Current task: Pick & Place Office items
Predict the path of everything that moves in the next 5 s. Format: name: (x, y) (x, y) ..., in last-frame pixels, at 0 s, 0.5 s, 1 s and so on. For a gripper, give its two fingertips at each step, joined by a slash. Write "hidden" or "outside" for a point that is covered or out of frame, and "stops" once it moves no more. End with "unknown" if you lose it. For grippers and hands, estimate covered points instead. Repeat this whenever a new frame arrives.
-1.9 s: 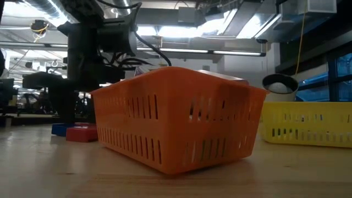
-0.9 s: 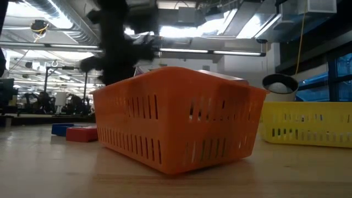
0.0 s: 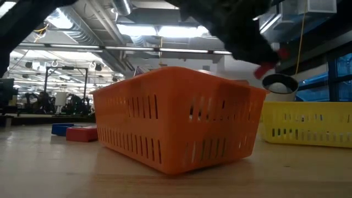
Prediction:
small red box: (271, 63) (287, 98) (288, 126) (287, 133) stops
small blue box: (64, 130) (64, 130) (64, 130) (64, 130) (64, 130) (64, 130) (64, 130) (64, 130) (69, 129) (68, 123) hidden
robot's left gripper: (273, 63)/(275, 59) (298, 94)/(301, 91) (286, 85)/(291, 83) (195, 66)/(186, 60) (129, 92)/(109, 89) (96, 115)/(67, 113) (96, 124)/(68, 123) (90, 141)/(60, 142) (83, 141)/(66, 142) (88, 134)/(75, 132) (165, 85)/(162, 82)
robot's right gripper: (259, 3)/(271, 8) (259, 3)/(271, 8) (259, 3)/(271, 8) (258, 3)/(269, 8) (257, 3)/(269, 8) (254, 5)/(266, 10) (252, 8)/(263, 13) stops

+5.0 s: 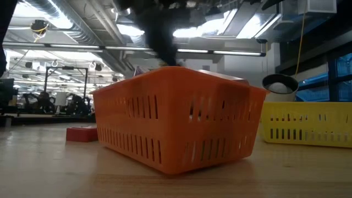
small blue box: hidden hidden (304, 86) (318, 120) (310, 122) stops
robot's left gripper: (174, 78)/(171, 75) (251, 55)/(253, 50) (298, 89)/(302, 84) (325, 63)/(338, 51) (212, 79)/(211, 72) (169, 105)/(169, 101) (177, 73)/(176, 72) outside outside outside outside
robot's right gripper: (251, 7)/(262, 12) (251, 7)/(263, 12) (252, 9)/(263, 14) (252, 9)/(263, 14) (251, 9)/(262, 14) (249, 7)/(260, 13) (248, 7)/(257, 12) outside/(247, 1) outside/(245, 1) outside outside

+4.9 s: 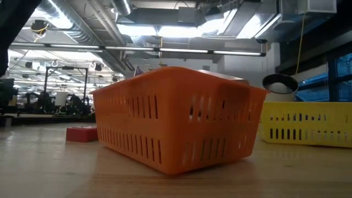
small red box: (287, 133) (287, 133) (287, 133) (287, 133) (297, 133) (302, 133) stops
robot's left gripper: outside (178, 44)/(182, 42) (141, 55)/(145, 52) (141, 64)/(145, 61) (146, 68)/(149, 66) stops
robot's right gripper: outside (214, 14)/(219, 24) (193, 47)/(199, 54) (210, 64)/(197, 67) (236, 122)/(213, 118) (237, 132)/(213, 128) (227, 131)/(204, 128) (230, 144)/(210, 139) (215, 140)/(208, 138) (187, 93)/(184, 95) (267, 70)/(261, 77)

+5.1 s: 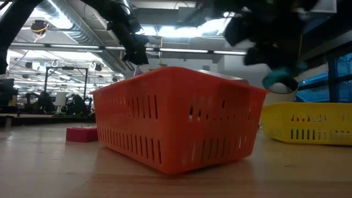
teal office item: (284, 75) (313, 98) (313, 132) stops
robot's left gripper: (145, 68)/(149, 65) (145, 68)/(149, 65) (145, 65)/(148, 63) (133, 13)/(136, 8) (160, 13)/(157, 4) outside outside outside (174, 21)/(179, 21) (173, 5)/(176, 8) (148, 70)/(149, 71)
robot's right gripper: (286, 74)/(278, 81) (319, 100)/(306, 106) (286, 78)/(274, 88) (203, 32)/(206, 42) (210, 7)/(215, 14) (220, 6)/(224, 13) outside/(228, 7) outside/(231, 4) outside/(231, 4) outside/(228, 2) outside/(228, 2)

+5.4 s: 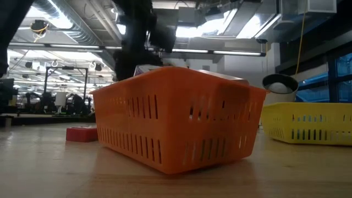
small red box: (84, 134) (84, 134) (84, 134) (84, 134) (85, 134) (87, 134) (115, 121) (180, 88) (244, 60) (306, 60) (321, 107)
robot's left gripper: (122, 100)/(121, 99) (118, 80)/(101, 77) (104, 107)/(83, 106) (110, 118)/(72, 118) (105, 138)/(64, 138) (102, 148)/(70, 148) (103, 146)/(80, 146) (174, 93)/(167, 97) (248, 59)/(249, 57) (320, 57)/(328, 53) (311, 64)/(324, 59)
robot's right gripper: outside/(231, 4) outside/(230, 3) outside/(230, 4) outside/(230, 6) outside/(224, 5) outside/(222, 3) stops

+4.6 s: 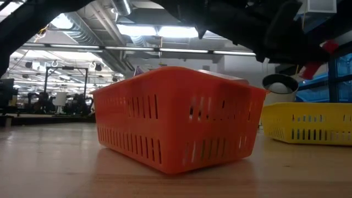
small red box: (318, 60) (322, 119) stops
robot's left gripper: (321, 58)/(330, 55) (313, 61)/(326, 56) outside outside outside outside outside outside outside outside (61, 18)/(61, 17)
robot's right gripper: outside/(222, 2) outside/(222, 2) outside outside outside outside outside outside (292, 10)/(292, 14) (271, 45)/(271, 48) (267, 64)/(267, 67)

